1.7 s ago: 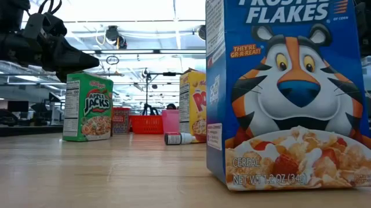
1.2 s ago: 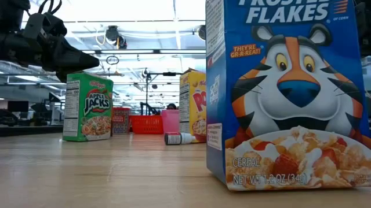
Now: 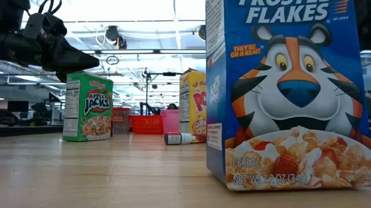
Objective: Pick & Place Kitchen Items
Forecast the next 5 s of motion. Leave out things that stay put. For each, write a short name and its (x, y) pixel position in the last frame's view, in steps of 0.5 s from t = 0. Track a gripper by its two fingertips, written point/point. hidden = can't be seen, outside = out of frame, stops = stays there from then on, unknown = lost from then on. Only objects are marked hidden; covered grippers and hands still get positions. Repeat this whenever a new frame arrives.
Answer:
robot's left gripper: (100, 62)/(99, 60) (100, 62)/(99, 60) (100, 63)/(100, 61) (100, 63)/(100, 61) (100, 63)/(100, 61) (100, 63)/(100, 61) (100, 62)/(100, 61) (101, 58)/(100, 56) (101, 55)/(101, 54) (102, 50)/(101, 48) (102, 46)/(101, 44)
robot's right gripper: (309, 25)/(295, 36) (287, 62)/(281, 71) (285, 82)/(280, 90) (292, 95)/(286, 100) (297, 115)/(292, 119) (297, 120)/(293, 123) (291, 115)/(289, 117) (274, 74)/(271, 78) (254, 58)/(253, 62) (240, 59)/(242, 62) (232, 58)/(235, 60)

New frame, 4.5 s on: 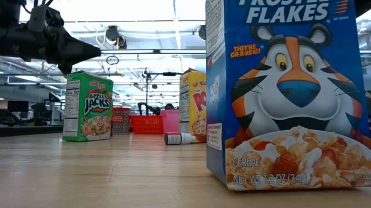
robot's right gripper: (240, 59)/(242, 62) (232, 58)/(235, 60) (226, 63)/(229, 65) (221, 80)/(225, 82) (224, 83)/(228, 84) (221, 97)/(225, 98) (220, 106)/(224, 107) (216, 105)/(221, 106) (216, 104)/(221, 105) (211, 83)/(216, 84) (205, 49)/(208, 52)

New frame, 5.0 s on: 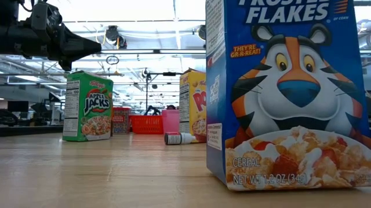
robot's right gripper: (205, 49)/(208, 52) (226, 34)/(224, 39) (264, 21)/(256, 31) (302, 1)/(287, 19) (333, 9)/(313, 29) outside outside outside outside outside outside

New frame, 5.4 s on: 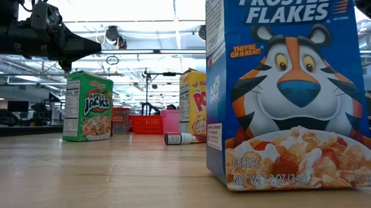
purple cereal box: hidden hidden hidden hidden hidden (356, 84) hidden (227, 54) (207, 63) (209, 76) hidden
robot's right gripper: outside outside outside outside outside outside (274, 62)/(277, 71) (227, 60)/(229, 67) (207, 71)/(209, 75) (206, 89)/(209, 91) (208, 100)/(211, 100)

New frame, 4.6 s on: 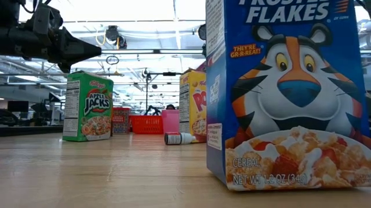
robot's right gripper: (207, 91)/(209, 92) (209, 103)/(211, 103) (213, 105)/(215, 105) (212, 105)/(215, 105) (210, 104)/(215, 104) (209, 104)/(215, 104) (207, 102)/(213, 103) (206, 108)/(214, 108) (204, 105)/(212, 105) (203, 87)/(211, 89) (202, 66)/(206, 72)

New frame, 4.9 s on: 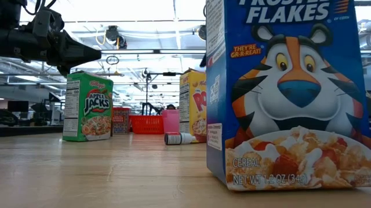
yellow Corn Pops cereal box: (199, 107) (199, 107) (199, 107) (199, 107) (198, 107) (199, 105) (198, 100) (202, 90) (205, 81) (207, 86) (208, 99)
robot's right gripper: (202, 69)/(207, 74) (205, 60)/(207, 69) (217, 66)/(215, 75) (214, 86)/(209, 91) (206, 85)/(202, 90) (208, 88)/(205, 91) (201, 75)/(200, 78) (205, 54)/(205, 56) (212, 64)/(213, 66) (212, 79)/(214, 80) (213, 86)/(216, 87)

